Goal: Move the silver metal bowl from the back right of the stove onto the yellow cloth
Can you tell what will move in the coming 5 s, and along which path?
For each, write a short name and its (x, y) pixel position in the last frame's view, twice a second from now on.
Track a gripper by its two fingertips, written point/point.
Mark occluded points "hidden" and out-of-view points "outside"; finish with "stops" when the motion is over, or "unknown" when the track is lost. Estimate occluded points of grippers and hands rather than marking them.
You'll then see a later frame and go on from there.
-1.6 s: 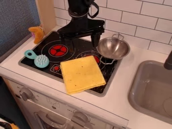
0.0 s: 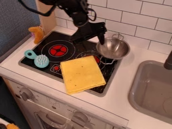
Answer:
silver metal bowl: (113, 49) (114, 49) (117, 49) (119, 49) (117, 47) (114, 44) (106, 45) (93, 55) (86, 66) (85, 68) (84, 68)
black robot gripper: (84, 51)/(102, 44) (95, 53)/(113, 47) (99, 55)/(112, 51) (103, 55)/(109, 53) (100, 53)/(105, 51) (96, 50)/(101, 48) (88, 53)/(93, 51) (74, 64)/(79, 62) (68, 75)/(73, 73) (68, 76)/(73, 74) (67, 77)/(72, 75)

